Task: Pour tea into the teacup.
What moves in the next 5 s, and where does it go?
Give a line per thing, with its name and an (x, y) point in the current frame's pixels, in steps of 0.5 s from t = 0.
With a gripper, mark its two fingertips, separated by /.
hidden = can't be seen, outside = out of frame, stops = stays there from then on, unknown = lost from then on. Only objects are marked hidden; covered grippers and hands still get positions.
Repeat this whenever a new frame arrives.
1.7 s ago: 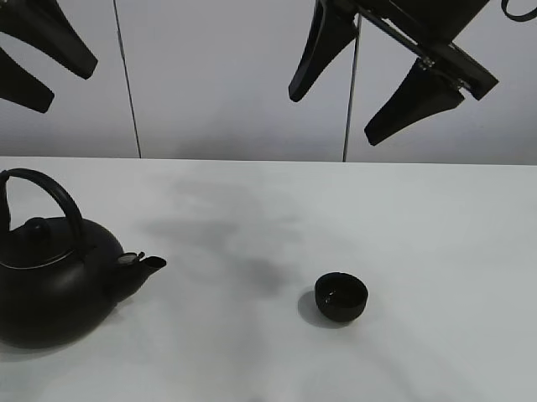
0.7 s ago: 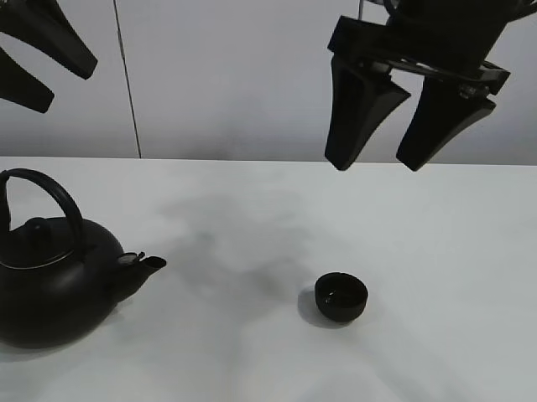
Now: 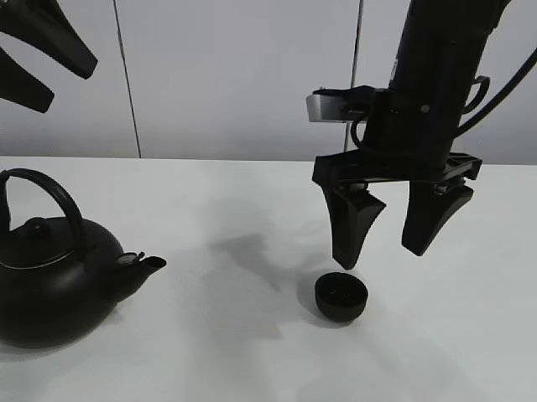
small black teacup: (341, 297) (341, 297) (341, 297) (341, 297) (332, 282) (250, 217) (231, 240) (215, 267) (205, 283) stops
right gripper: (346, 265)/(415, 252) (333, 285)/(401, 264) (320, 304)/(387, 276) (316, 324)/(380, 296) (311, 302)/(359, 285) (226, 235)/(275, 223) (208, 259)/(259, 244) (192, 287)/(246, 268) (185, 277)/(241, 259) (248, 197)/(303, 185) outside

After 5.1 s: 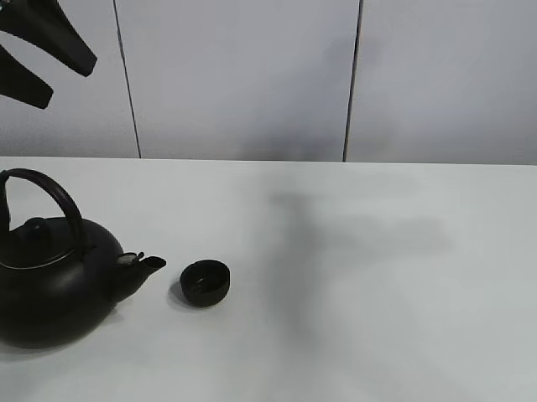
left gripper: (48, 100)/(91, 67) (48, 100)/(91, 67) (48, 100)/(91, 67) (48, 99)/(91, 67) (48, 94)/(91, 63) (47, 87)/(91, 57) (44, 74)/(88, 45) outside outside outside outside

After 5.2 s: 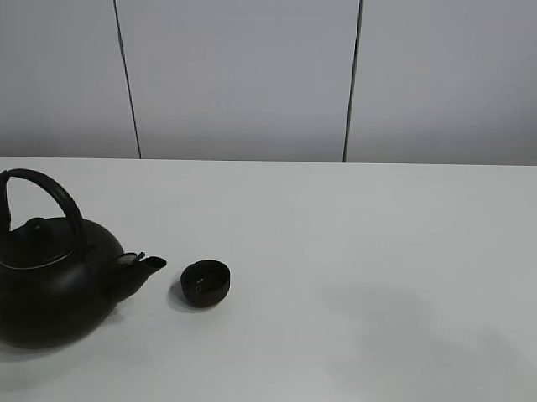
black teapot with arched handle: (57, 271) (57, 271) (57, 271) (57, 272) (52, 266) (44, 254) (76, 220) (88, 202) (86, 214) (95, 223) (103, 210)
left gripper: outside outside (10, 228)/(30, 202) (20, 213)/(31, 200) (18, 192)/(18, 188) (12, 175)/(12, 171) (47, 139)/(47, 134) (64, 124)/(63, 119) (64, 141)/(63, 136) (74, 151)/(73, 146) (82, 138)/(82, 133)

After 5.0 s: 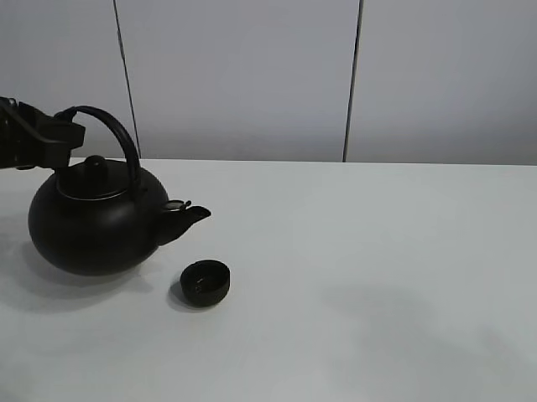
black teapot with arched handle: (103, 209) (96, 216) (92, 223) (89, 230) (88, 231) (86, 232) (90, 231) (98, 218) (74, 229) (39, 251) (42, 251)
left gripper: (83, 137)/(82, 132) (79, 145)/(79, 140) (76, 152)/(76, 147) (74, 159)/(74, 154) (73, 160)/(73, 155) (72, 161)/(72, 156) (71, 160)/(71, 155) (68, 153)/(67, 148) outside outside outside

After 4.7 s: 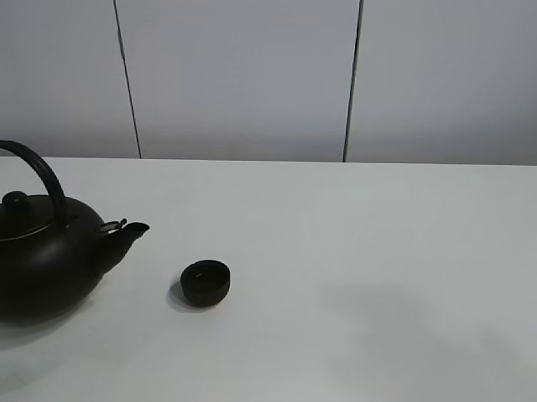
black teapot with arched handle: (38, 247) (45, 255) (50, 260) stops
left gripper: outside outside (17, 189)/(17, 185) (17, 192)/(22, 181) (3, 205)/(20, 182) outside outside outside outside outside outside

